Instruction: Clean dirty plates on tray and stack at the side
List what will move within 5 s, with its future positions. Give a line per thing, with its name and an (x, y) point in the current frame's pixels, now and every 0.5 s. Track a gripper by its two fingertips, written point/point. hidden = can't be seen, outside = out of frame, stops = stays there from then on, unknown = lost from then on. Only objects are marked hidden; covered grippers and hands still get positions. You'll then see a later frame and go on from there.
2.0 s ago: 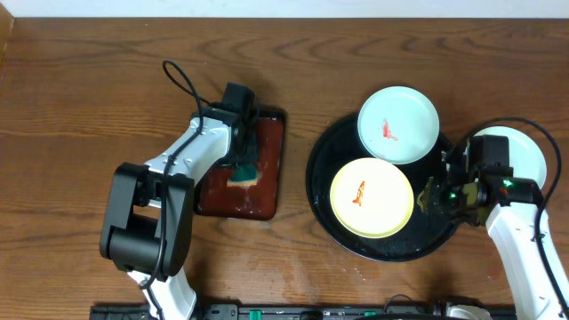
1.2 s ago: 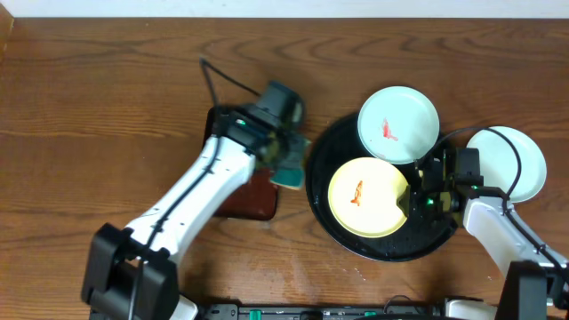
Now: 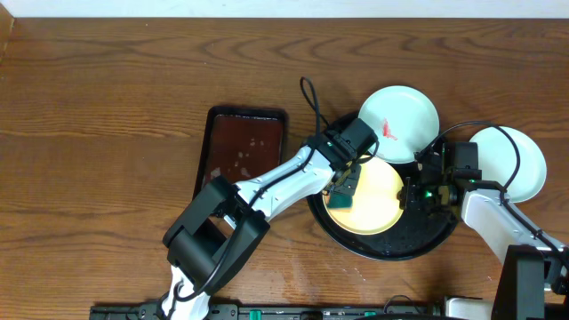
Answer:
green and yellow sponge: (343, 187) (356, 184) (362, 188) (347, 181) (366, 195) (350, 183) (353, 184) (356, 188) (346, 185) (311, 167) (264, 147)
pale green plate: (398, 124) (403, 125) (404, 125) stops
robot's left gripper: (336, 180)/(338, 181) (361, 177)/(363, 177) (369, 185)/(371, 186) (338, 175)/(340, 176) (374, 184)/(376, 184) (354, 181)/(356, 182) (337, 170)/(339, 171) (373, 192)/(375, 192) (348, 192)/(350, 193) (324, 161)/(326, 162) (249, 136)/(251, 136)

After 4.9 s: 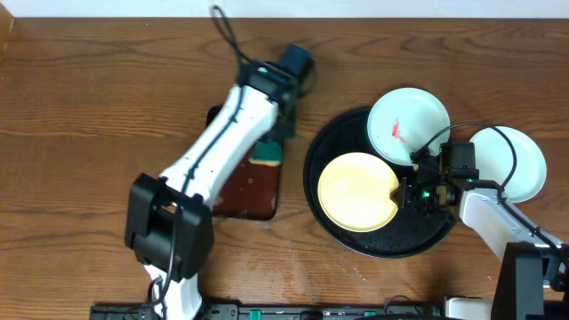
green and yellow sponge: (269, 144) (244, 158) (239, 160) stops
yellow plate: (358, 192) (363, 198) (374, 179) (363, 171) (363, 171) (368, 173) (380, 168) (396, 157) (462, 152) (521, 174) (505, 163)
robot's left gripper: (262, 131)/(264, 131) (234, 145)/(251, 144) (221, 130)/(248, 127) (213, 138)/(251, 135) stops
robot's right gripper: (394, 196)/(395, 197) (404, 201)/(404, 201) (420, 179)/(420, 179) (408, 161)/(408, 161) (391, 168)/(391, 168) (395, 167)/(395, 167) (395, 167)/(395, 167) (419, 159)/(419, 159) (505, 171)/(505, 171) (542, 203)/(545, 213) (458, 132)/(474, 138)

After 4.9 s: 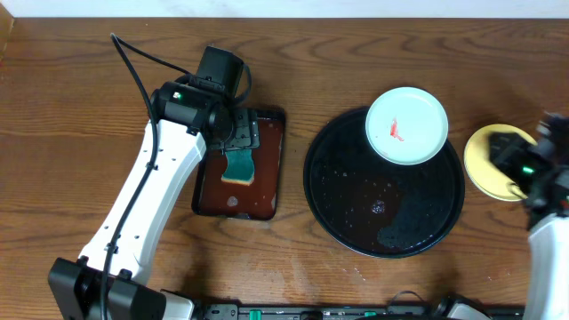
green and yellow sponge: (239, 160) (239, 160) (239, 160) (239, 160) (239, 160) (239, 161) (240, 163) (239, 160) (288, 154) (333, 164) (356, 186)
pale green plate: (406, 125) (406, 125) (405, 126) (396, 156) (381, 183) (373, 196) (373, 196) (373, 196) (373, 196) (371, 190) (367, 180)
robot's left gripper: (213, 138)/(251, 135) (213, 138)/(251, 135) (213, 138)/(251, 135) (213, 138)/(251, 135) (213, 138)/(251, 135) (218, 142)/(252, 138) (238, 171)/(245, 171) (239, 171)/(241, 171) (282, 147)/(284, 147) (358, 194)/(361, 195) (351, 192)/(353, 193)
robot's right gripper: (482, 133)/(494, 141) (445, 122)/(467, 125) (443, 133)/(443, 133) (437, 159)/(437, 159) (410, 195)/(416, 196) (415, 172)/(430, 173) (414, 177)/(429, 177) (422, 178)/(434, 182) (406, 188)/(417, 191) (404, 187)/(404, 187) (403, 188)/(403, 188)

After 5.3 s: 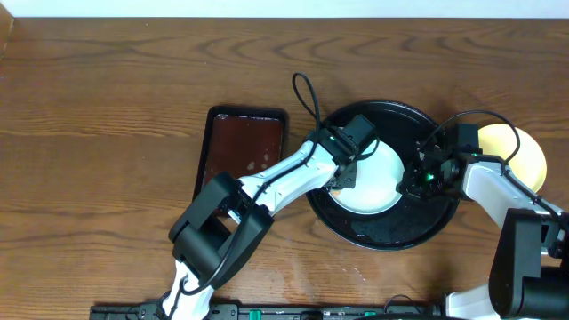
green and yellow sponge: (343, 172) (358, 171) (374, 174) (353, 162) (344, 168) (364, 179) (332, 162) (266, 140) (244, 159) (241, 164) (241, 164)
pale green plate: (365, 176) (364, 176) (363, 177) (357, 175) (354, 179) (354, 179) (353, 179) (354, 179) (365, 180) (373, 160) (367, 158)
robot's left gripper: (331, 176)/(333, 177) (357, 178)/(359, 179) (370, 181)/(372, 181) (325, 163)/(327, 164) (342, 178)/(344, 179) (364, 192)/(366, 193) (321, 171)/(324, 172) (260, 136)/(263, 136) (233, 158)/(245, 157) (226, 149)/(247, 146) (219, 152)/(256, 147)
robot's right gripper: (400, 189)/(400, 189) (399, 185)/(399, 185) (398, 184)/(398, 184) (393, 183)/(393, 183) (391, 184)/(391, 184) (391, 184)/(391, 184) (391, 184)/(391, 184) (389, 184)/(392, 185) (402, 178)/(402, 178) (418, 150)/(418, 150) (394, 157)/(394, 157)

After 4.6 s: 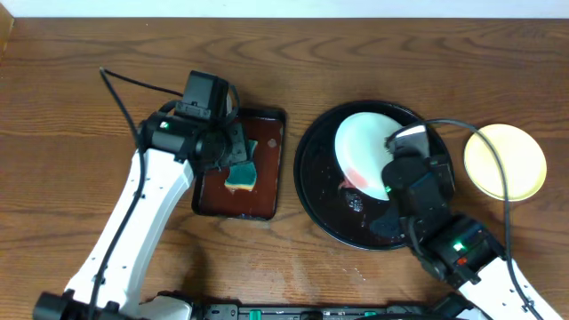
pale green plate: (373, 156) (365, 158) (366, 158) (372, 156) (372, 156) (372, 156) (376, 153) (457, 143) (501, 158) (507, 162) (506, 162)
robot's right gripper: (416, 150)/(416, 150) (392, 158)/(392, 158) (393, 153)/(393, 153) (395, 153)/(395, 153) (395, 153)/(395, 153) (395, 153)/(395, 153) (403, 149)/(403, 149) (493, 151)/(493, 151) (546, 181)/(548, 185) (485, 116)/(499, 122) (384, 160)/(421, 152)

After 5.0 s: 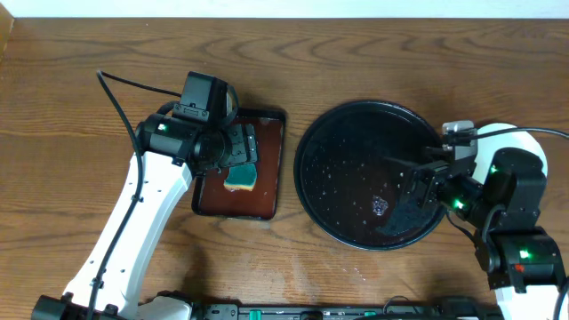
robot's left gripper: (219, 153)/(256, 147) (219, 153)/(256, 147) (219, 153)/(256, 147) (219, 153)/(256, 147) (219, 153)/(256, 147) (208, 124)/(247, 121) (161, 164)/(200, 159) (151, 187)/(187, 179) stops
robot's right gripper: (384, 160)/(421, 152) (382, 159)/(419, 153) (387, 189)/(429, 172) (381, 199)/(425, 177) stops

